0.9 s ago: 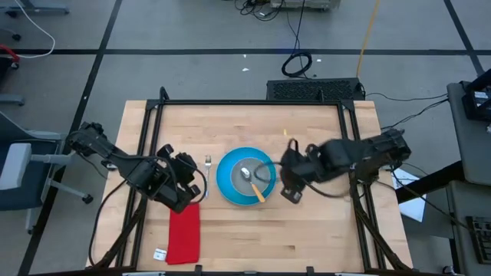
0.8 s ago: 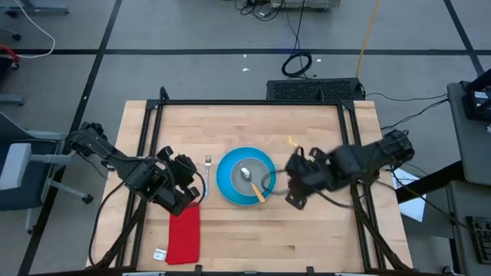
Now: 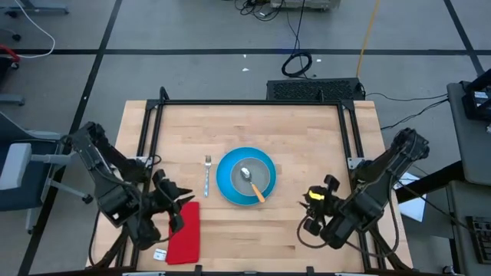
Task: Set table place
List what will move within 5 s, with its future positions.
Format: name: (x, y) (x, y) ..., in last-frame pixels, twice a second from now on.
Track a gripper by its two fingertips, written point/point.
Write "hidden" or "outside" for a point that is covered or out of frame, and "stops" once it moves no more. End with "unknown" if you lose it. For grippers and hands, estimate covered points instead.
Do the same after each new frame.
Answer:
robot's left gripper: (193, 191)/(195, 196) (190, 187)/(193, 192) (181, 157)/(184, 161) (180, 143)/(180, 143) (195, 137)/(196, 139) (201, 132)/(201, 133) (204, 136)/(204, 137) (203, 147)/(204, 148) (197, 148)/(197, 150) (196, 153)/(197, 154) (196, 153)/(197, 154)
robot's right gripper: (301, 202)/(304, 195) (304, 199)/(305, 192) (316, 168)/(317, 161) (323, 147)/(324, 140) (320, 148)/(321, 141) (314, 153)/(315, 146) (305, 156)/(304, 150) (310, 160)/(308, 153) (313, 167)/(310, 161) (313, 175)/(310, 169) (312, 176)/(309, 170)

